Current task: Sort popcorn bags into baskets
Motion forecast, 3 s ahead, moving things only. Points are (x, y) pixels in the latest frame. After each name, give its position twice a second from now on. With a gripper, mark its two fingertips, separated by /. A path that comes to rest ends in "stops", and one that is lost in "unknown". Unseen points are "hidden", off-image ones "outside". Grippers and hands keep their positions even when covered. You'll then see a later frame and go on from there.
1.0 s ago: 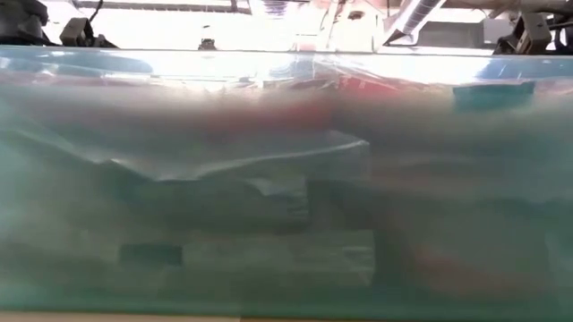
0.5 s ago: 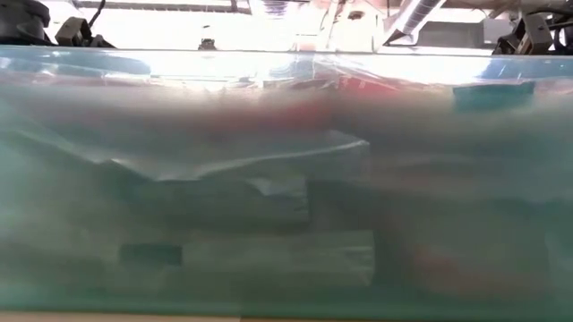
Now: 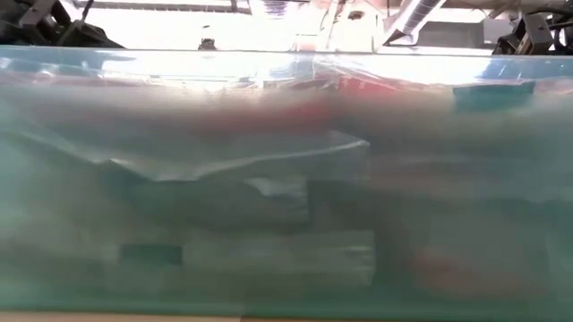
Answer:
left gripper: (143, 64)/(111, 68) (125, 79)/(97, 82) (154, 63)/(124, 68) (131, 80)/(102, 84) stops

